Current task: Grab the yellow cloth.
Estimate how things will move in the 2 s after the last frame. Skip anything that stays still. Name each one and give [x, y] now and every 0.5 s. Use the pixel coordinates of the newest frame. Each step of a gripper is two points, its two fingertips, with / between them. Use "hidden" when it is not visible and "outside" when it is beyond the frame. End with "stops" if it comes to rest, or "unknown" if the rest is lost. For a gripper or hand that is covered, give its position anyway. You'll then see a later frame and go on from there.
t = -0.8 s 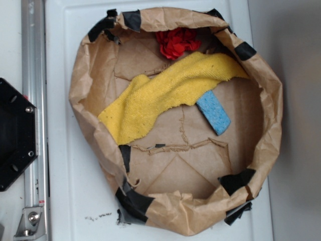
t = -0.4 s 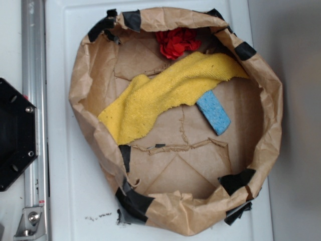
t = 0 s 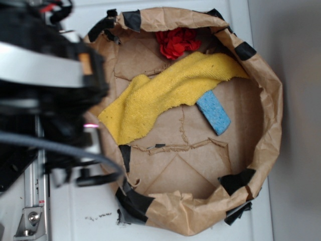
black robot gripper: [94, 138]/[89, 63] [151, 122]/[150, 59] [178, 108]/[178, 64] [184, 96]/[184, 73] [184, 90]/[183, 80]

